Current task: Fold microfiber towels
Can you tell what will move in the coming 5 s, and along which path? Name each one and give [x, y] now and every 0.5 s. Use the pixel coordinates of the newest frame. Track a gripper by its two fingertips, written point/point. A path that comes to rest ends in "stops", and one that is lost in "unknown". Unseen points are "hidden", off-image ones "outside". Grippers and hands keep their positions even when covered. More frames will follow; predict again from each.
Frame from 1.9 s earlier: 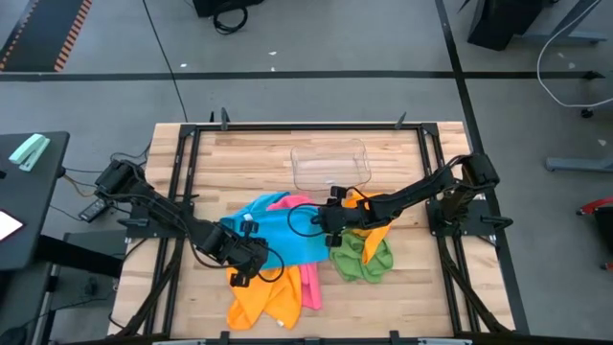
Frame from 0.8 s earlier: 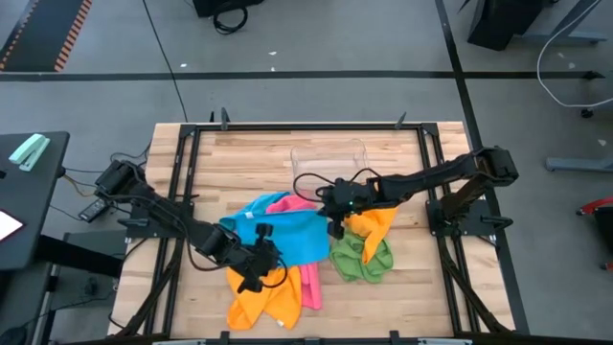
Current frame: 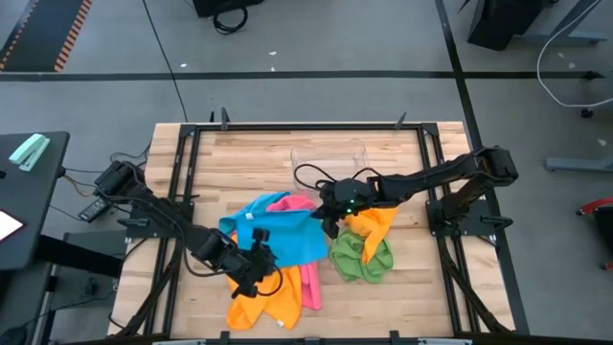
blue microfiber towel: [282, 239] [280, 239] [279, 239] [278, 241] [278, 242] [278, 244] [278, 246] [278, 248] stops
robot's left gripper: [278, 259]/[275, 270] [264, 259]/[262, 270] [260, 245]/[259, 256] [276, 231]/[276, 245] [276, 235]/[276, 250] [285, 240]/[284, 254] [296, 223]/[297, 241] [300, 222]/[300, 234] [300, 229]/[300, 229] [290, 243]/[290, 244] [279, 242]/[279, 242]
robot's right gripper: [311, 216]/[311, 215] [299, 219]/[299, 219] [301, 224]/[301, 223] [301, 223]/[301, 223] [302, 226]/[302, 225] [301, 231]/[301, 231] [301, 231]/[301, 231] [301, 231]/[301, 231] [300, 233]/[300, 228] [302, 242]/[302, 225] [309, 256]/[308, 238]

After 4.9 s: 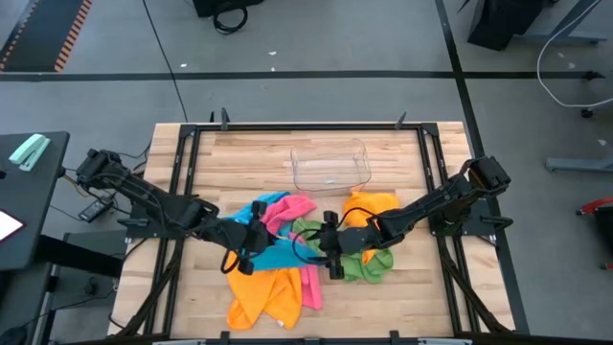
blue microfiber towel: [278, 252] [278, 252] [278, 250] [277, 243] [277, 237] [281, 218] [281, 202] [280, 226] [281, 243] [282, 246] [280, 237]
robot's left gripper: [281, 242]/[281, 243] [275, 236]/[275, 237] [274, 235]/[274, 236] [273, 235]/[273, 236] [273, 232]/[273, 233] [277, 192]/[277, 193] [277, 193]/[277, 194] [266, 257]/[265, 259] [265, 293]/[264, 295] [264, 269]/[264, 271] [255, 231]/[255, 234]
robot's right gripper: [308, 256]/[307, 238] [313, 258]/[313, 240] [322, 256]/[323, 239] [308, 252]/[310, 240] [310, 244]/[310, 243] [314, 211]/[313, 211] [313, 198]/[313, 197] [309, 261]/[309, 261] [318, 294]/[317, 294] [307, 258]/[307, 257] [302, 229]/[302, 229]

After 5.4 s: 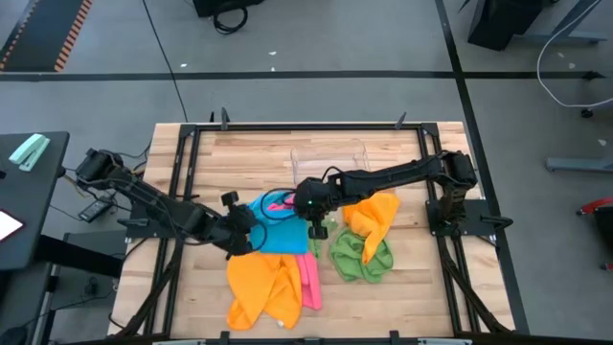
robot's left gripper: [256, 217]/[257, 219] [251, 216]/[253, 222] [257, 230]/[257, 241] [274, 243]/[274, 261] [289, 240]/[290, 256] [288, 242]/[289, 251] [287, 245]/[287, 247] [285, 246]/[285, 247] [282, 245]/[282, 246] [285, 238]/[287, 255] [290, 238]/[293, 254]
robot's right gripper: [302, 216]/[302, 216] [303, 209]/[302, 203] [300, 211]/[300, 201] [290, 235]/[289, 225] [296, 232]/[297, 222] [299, 232]/[299, 222] [299, 253]/[297, 241] [293, 258]/[292, 240] [295, 246]/[294, 240] [296, 240]/[296, 239] [300, 230]/[300, 230]

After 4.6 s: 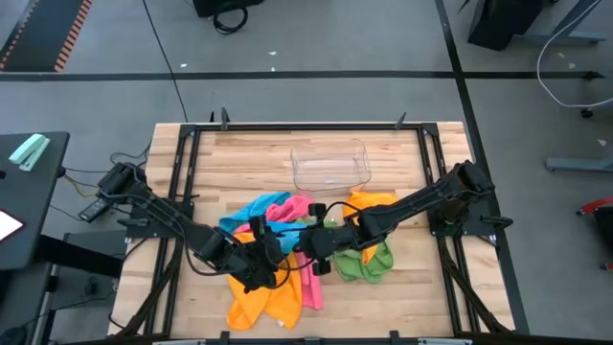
blue microfiber towel: [284, 237] [285, 234] [287, 233] [288, 233] [288, 233] [288, 233] [289, 232] [292, 233] stops
robot's left gripper: [285, 235]/[288, 253] [291, 235]/[294, 251] [301, 224]/[304, 240] [305, 216]/[309, 232] [301, 220]/[302, 227] [299, 225]/[299, 227] [294, 225]/[294, 226] [293, 226]/[293, 227] [291, 225]/[291, 227] [294, 229]/[294, 231] [297, 219]/[296, 220]
robot's right gripper: [296, 238]/[296, 237] [299, 230]/[300, 229] [304, 227]/[304, 226] [307, 224]/[307, 224] [308, 223]/[308, 223] [307, 231]/[308, 225] [314, 232]/[314, 224] [321, 229]/[321, 228] [327, 233]/[327, 233] [332, 233]/[332, 233] [322, 219]/[322, 219]

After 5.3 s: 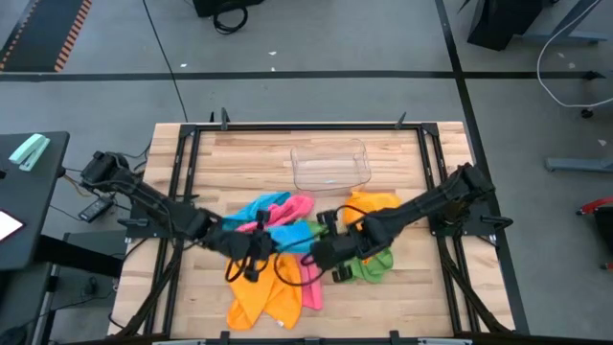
blue microfiber towel: [290, 238] [287, 253] [285, 265] [285, 263] [284, 261] [284, 257] [284, 256] [284, 258] [284, 260] [287, 258] [289, 254]
robot's left gripper: [286, 249]/[285, 251] [285, 280]/[284, 282] [280, 285]/[279, 287] [268, 276]/[267, 286] [264, 253]/[265, 266] [260, 258]/[260, 266] [261, 257]/[261, 266] [262, 241]/[264, 249] [263, 244]/[264, 252] [277, 247]/[277, 255] [284, 239]/[284, 245]
robot's right gripper: [317, 249]/[316, 249] [312, 274]/[312, 274] [309, 281]/[309, 281] [303, 264]/[303, 264] [297, 255]/[297, 255] [296, 247]/[296, 246] [295, 246]/[292, 239] [298, 246]/[294, 235] [305, 243]/[301, 232] [304, 251]/[301, 239] [300, 271]/[296, 258]

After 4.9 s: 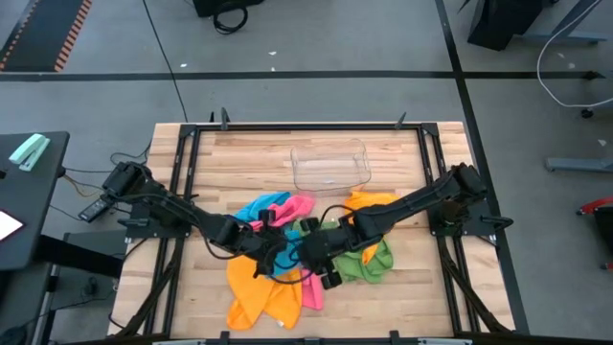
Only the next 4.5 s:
robot's left gripper: [284, 239]/[284, 245] [285, 238]/[285, 242] [287, 235]/[287, 239] [286, 237]/[286, 240] [283, 253]/[282, 258] [275, 252]/[274, 265] [273, 252]/[272, 264] [289, 266]/[288, 283] [295, 259]/[297, 276] [293, 251]/[295, 265]
robot's right gripper: [302, 268]/[298, 255] [293, 270]/[291, 257] [284, 264]/[282, 251] [297, 257]/[296, 245] [294, 254]/[294, 242] [297, 246]/[297, 234] [297, 246]/[296, 234] [298, 263]/[295, 251] [298, 243]/[300, 231] [299, 246]/[300, 234]

